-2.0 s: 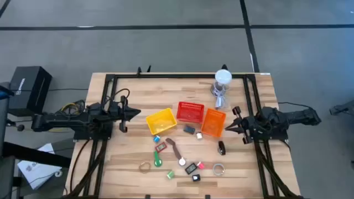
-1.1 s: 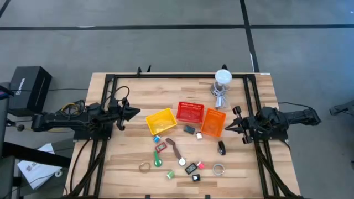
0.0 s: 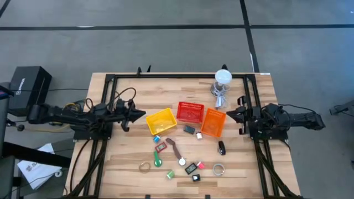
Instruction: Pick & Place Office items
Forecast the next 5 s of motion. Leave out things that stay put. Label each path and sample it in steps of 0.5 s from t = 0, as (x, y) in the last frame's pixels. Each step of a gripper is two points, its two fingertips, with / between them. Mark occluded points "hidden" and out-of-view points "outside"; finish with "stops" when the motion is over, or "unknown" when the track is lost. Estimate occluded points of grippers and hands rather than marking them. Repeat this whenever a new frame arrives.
robot's left gripper: (146, 113)/(146, 113) (150, 127)/(150, 127) (157, 146)/(157, 146) (148, 153)/(148, 155) (146, 158)/(147, 163) (146, 160)/(146, 164) (149, 160)/(149, 161) (158, 128)/(158, 128) (159, 113)/(159, 114) (159, 117)/(160, 119) (159, 120)/(160, 121)
robot's right gripper: (226, 113)/(226, 113) (212, 121)/(212, 121) (200, 126)/(200, 126) (195, 127)/(195, 127) stops

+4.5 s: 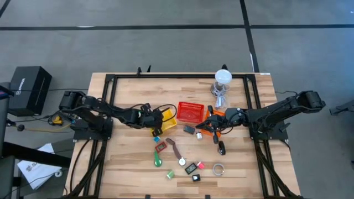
robot's left gripper: (159, 117)/(160, 119) (159, 120)/(160, 121) (159, 119)/(160, 123) (163, 129)/(165, 133) (168, 134)/(169, 138) (174, 155)/(174, 158) (176, 166)/(176, 169) (169, 166)/(170, 171) (171, 171)/(173, 179) (170, 171)/(172, 179) (168, 171)/(168, 177)
robot's right gripper: (196, 128)/(195, 127) (196, 128)/(195, 127) (196, 128)/(196, 128) (196, 130)/(195, 127) (197, 137)/(197, 134) (199, 141)/(198, 138) stops

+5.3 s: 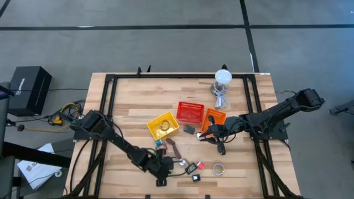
green thread spool: hidden (185, 127) (188, 112) hidden hidden hidden (186, 113) stops
robot's left gripper: (171, 166)/(171, 172) (183, 124)/(185, 129) (188, 110)/(189, 115) (186, 109)/(187, 114) (187, 109)/(188, 115) (178, 115)/(178, 121) (165, 115)/(166, 121) stops
robot's right gripper: (200, 141)/(199, 138) (199, 139)/(199, 136) (199, 138)/(199, 136) (200, 140)/(200, 137) (201, 143)/(201, 140) (200, 147)/(200, 144) (189, 159)/(188, 157) (183, 171)/(182, 169) (187, 169)/(186, 167) (191, 173)/(186, 165) (193, 172)/(189, 164)

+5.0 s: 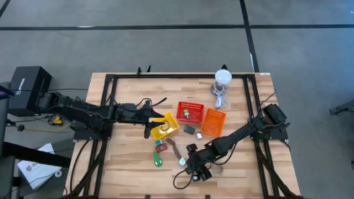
robot's left gripper: (165, 117)/(165, 123) (165, 117)/(165, 123) (165, 117)/(165, 123) (165, 117)/(165, 123) (165, 117)/(165, 123) (165, 117)/(165, 123) (165, 117)/(165, 123) (165, 117)/(165, 123) (165, 117)/(165, 123) (165, 130)/(164, 136) (164, 153)/(162, 159)
robot's right gripper: (193, 172)/(189, 164) (194, 172)/(190, 164) (191, 168)/(189, 163) (191, 157)/(189, 153) (202, 141)/(201, 136) (217, 126)/(216, 121) (216, 126)/(216, 121) (215, 128)/(214, 121) (210, 126)/(210, 119) (210, 139)/(209, 132) (210, 144)/(209, 137)

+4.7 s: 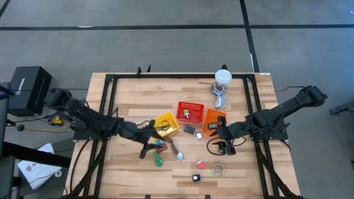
green wristwatch: (158, 159) (158, 159) (158, 159) (158, 159) (160, 153) (160, 149) (164, 126) (165, 122) (168, 124) stops
robot's left gripper: (166, 140)/(165, 147) (162, 159)/(160, 165) (159, 157)/(156, 162) (158, 152)/(156, 157) (160, 149)/(159, 151) (164, 147)/(163, 147) (166, 119)/(166, 119) (167, 120)/(167, 121) (166, 118)/(167, 122) (167, 138)/(167, 142) (164, 147)/(164, 147)

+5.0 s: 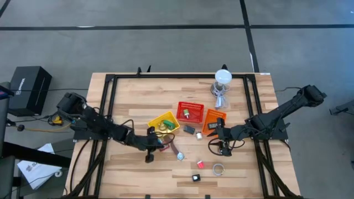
gold bangle: (163, 127) (163, 123) (163, 119) (163, 119) (163, 119) (163, 119) (163, 119) hidden hidden (163, 119) (163, 119)
blue thread spool: (159, 143) (159, 143) (159, 143) (159, 143) (159, 143) (159, 142) (161, 142) (176, 128) (187, 116) (188, 112) (186, 111)
robot's left gripper: (164, 147)/(164, 147) (163, 134)/(163, 134) (161, 133)/(162, 133) (157, 141)/(158, 146) (156, 141)/(159, 146) (157, 139)/(160, 144) (160, 141)/(162, 145) (179, 132)/(180, 137) (188, 113)/(189, 118) (187, 108)/(189, 113) (187, 107)/(188, 113)
robot's right gripper: (209, 144)/(207, 137) (209, 144)/(207, 137) (209, 144)/(207, 137) (208, 144)/(207, 137) (208, 144)/(207, 137) (208, 144)/(207, 137) (208, 144)/(207, 137) (208, 144)/(207, 137) (209, 144)/(207, 137) (207, 140)/(206, 133) (202, 131)/(202, 125)

